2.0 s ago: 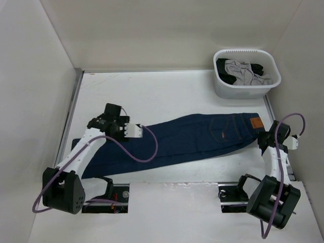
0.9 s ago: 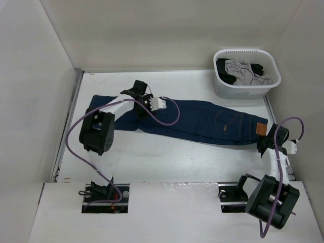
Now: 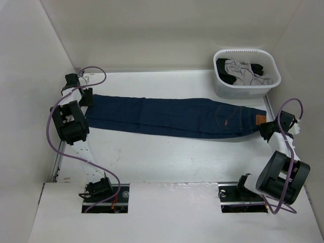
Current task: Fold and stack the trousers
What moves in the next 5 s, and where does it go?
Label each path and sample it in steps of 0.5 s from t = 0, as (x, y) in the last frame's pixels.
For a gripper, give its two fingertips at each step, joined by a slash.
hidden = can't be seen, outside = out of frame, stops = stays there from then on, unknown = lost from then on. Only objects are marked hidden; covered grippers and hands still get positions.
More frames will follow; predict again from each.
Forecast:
dark blue jeans: (177, 117) (176, 117) (176, 117) (177, 118) (177, 118) (177, 118) (177, 117) (176, 119) (177, 122) (176, 121) (180, 124)
robot's left gripper: (82, 106)/(91, 106) (83, 112)/(90, 111) (86, 116)/(89, 115) (86, 115)/(88, 115) (86, 113)/(87, 113) (85, 113)/(86, 113) (82, 111)/(84, 111) (73, 114)/(75, 114) (77, 128)/(82, 128) (70, 107)/(79, 108) (88, 109)/(96, 111)
robot's right gripper: (260, 127)/(261, 129) (260, 126)/(260, 128) (259, 125)/(260, 129) (265, 121)/(268, 133) (257, 126)/(261, 136) (258, 131)/(258, 131) (265, 121)/(265, 121) (267, 130)/(267, 130) (258, 131)/(261, 148) (254, 133)/(254, 134) (274, 115)/(275, 116)

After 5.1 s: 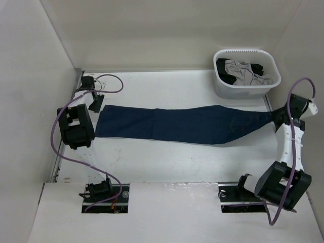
dark blue jeans: (181, 125) (167, 125) (164, 126) (162, 128) (163, 128) (169, 128) (188, 130) (181, 133) (176, 134) (176, 134) (176, 132)
robot's left gripper: (88, 109)/(96, 111) (93, 109)/(101, 112) (95, 109)/(103, 112) (94, 109)/(101, 112) (136, 89)/(143, 96) (162, 114)/(167, 120) (141, 104)/(149, 109) (114, 105)/(122, 107) (116, 109)/(124, 112) (152, 119)/(158, 124) (145, 99)/(154, 106)
robot's right gripper: (274, 115)/(275, 116) (187, 100)/(188, 100) (173, 119)/(174, 118) (163, 137)/(173, 133) (210, 130)/(221, 139) (220, 128)/(220, 128) (219, 103)/(219, 103) (163, 126)/(163, 126) (141, 129)/(155, 125) (195, 129)/(201, 132) (222, 103)/(235, 113)

